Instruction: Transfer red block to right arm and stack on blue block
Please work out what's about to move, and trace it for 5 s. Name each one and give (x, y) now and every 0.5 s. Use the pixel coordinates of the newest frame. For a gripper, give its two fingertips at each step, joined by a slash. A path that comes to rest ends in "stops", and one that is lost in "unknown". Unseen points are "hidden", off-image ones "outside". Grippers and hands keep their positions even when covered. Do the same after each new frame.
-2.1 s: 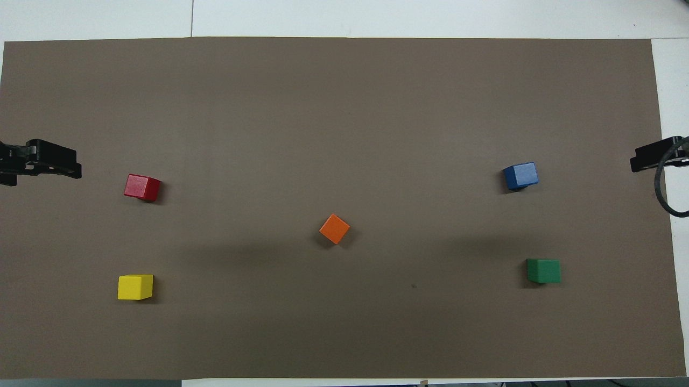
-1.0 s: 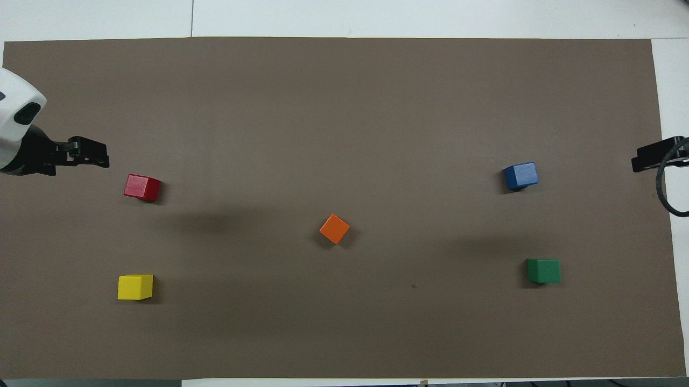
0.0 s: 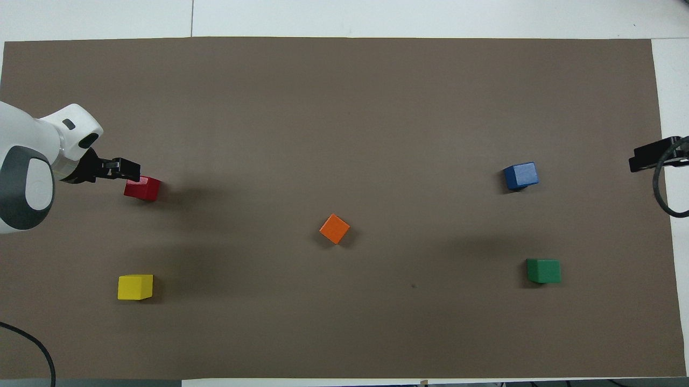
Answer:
red block: (142, 188) (142, 188) (142, 188) (142, 187) (144, 181) (168, 153) (218, 144) (298, 150) (332, 154) (381, 162) (408, 170)
robot's left gripper: (143, 177)/(103, 177) (149, 179)/(111, 176) (155, 182)/(121, 179) (153, 184)/(129, 182) (154, 172)/(133, 175) (176, 140)/(157, 156) (234, 122)/(223, 151) (304, 130)/(303, 162) (337, 131)/(342, 162) (378, 147)/(385, 177) (401, 153)/(409, 182)
robot's right gripper: outside/(636, 165) (688, 164)/(630, 167) (688, 165)/(630, 168) (686, 167)/(628, 169) (686, 168)/(628, 170) (661, 167)/(610, 166) (590, 174)/(563, 172) (540, 182)/(547, 177) (501, 195)/(524, 190) (477, 186)/(507, 182) (457, 182)/(486, 177)

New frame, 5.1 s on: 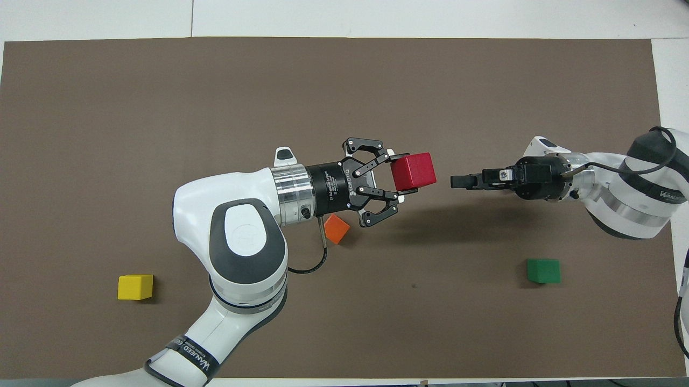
red block: (413, 171) (420, 177) (423, 179) (424, 181) (424, 180) (422, 180) (421, 180) (420, 180) (421, 174) (435, 157) (469, 142)
robot's left gripper: (406, 155)/(413, 184) (416, 161)/(421, 191) (417, 162)/(423, 192) (418, 163)/(424, 193) (419, 164)/(425, 194) (417, 163)/(423, 193) (417, 163)/(423, 193) (407, 147)/(416, 199) (356, 122)/(358, 175) (258, 137)/(241, 181) (164, 167)/(128, 181)
robot's right gripper: (454, 181)/(483, 176) (446, 183)/(474, 176) (430, 186)/(458, 178) (418, 183)/(446, 175) (412, 180)/(437, 173) (409, 177)/(426, 172) (409, 177)/(426, 172) (408, 177)/(423, 172) (408, 175)/(423, 170) (427, 140)/(435, 128) (469, 149)/(462, 133)

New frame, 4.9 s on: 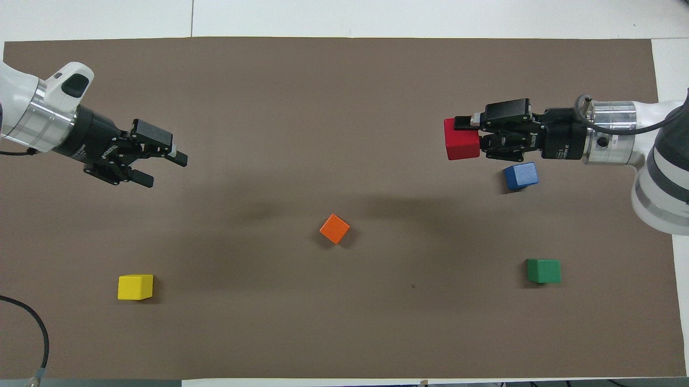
red block: (463, 139) (492, 155) (561, 154) (564, 143) (543, 145) (535, 168) stops
robot's left gripper: (183, 162)/(151, 181) (96, 174)/(43, 182) (70, 180)/(10, 187) (67, 181)/(6, 188) (80, 186)/(20, 191) (83, 187)/(23, 192) (78, 187)/(17, 192) (99, 189)/(42, 193) (106, 190)/(49, 193) (124, 162)/(67, 162) (138, 151)/(83, 151)
robot's right gripper: (459, 143)/(456, 127) (513, 158)/(495, 148) (578, 150)/(551, 149) (574, 134)/(547, 137) (551, 136)/(527, 139) (544, 159)/(520, 161) (549, 169)/(526, 170) (550, 162)/(526, 163) (548, 162)/(524, 163) stops

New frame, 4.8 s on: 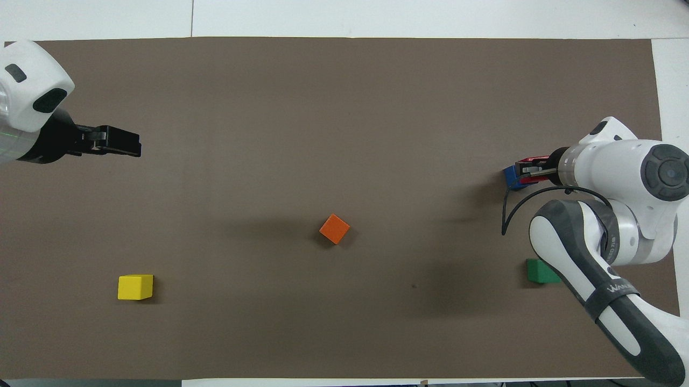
robot's left gripper: (137, 149)/(81, 148) (138, 155)/(83, 155) (137, 153)/(82, 153) (144, 151)/(89, 150) (144, 150)/(89, 149) (139, 148)/(84, 147) (140, 147)/(85, 147) (138, 147)/(84, 148) (124, 156)/(67, 157) (109, 162)/(52, 165) (109, 163)/(52, 166)

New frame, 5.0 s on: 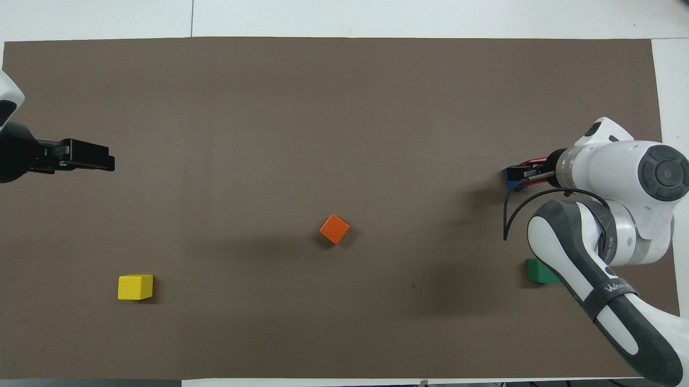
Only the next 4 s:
robot's left gripper: (109, 163)/(52, 166) (109, 163)/(52, 166) (109, 163)/(52, 166) (109, 163)/(52, 166) (109, 163)/(52, 166) (109, 163)/(52, 166) (109, 163)/(52, 166) (103, 173)/(45, 181) (93, 185)/(33, 195)
robot's right gripper: (553, 162)/(513, 169) (553, 163)/(513, 169) (559, 162)/(519, 168) (572, 157)/(530, 162) (602, 166)/(554, 169) (650, 197)/(594, 202) (668, 198)/(611, 201) (681, 196)/(622, 199) (683, 194)/(623, 196)

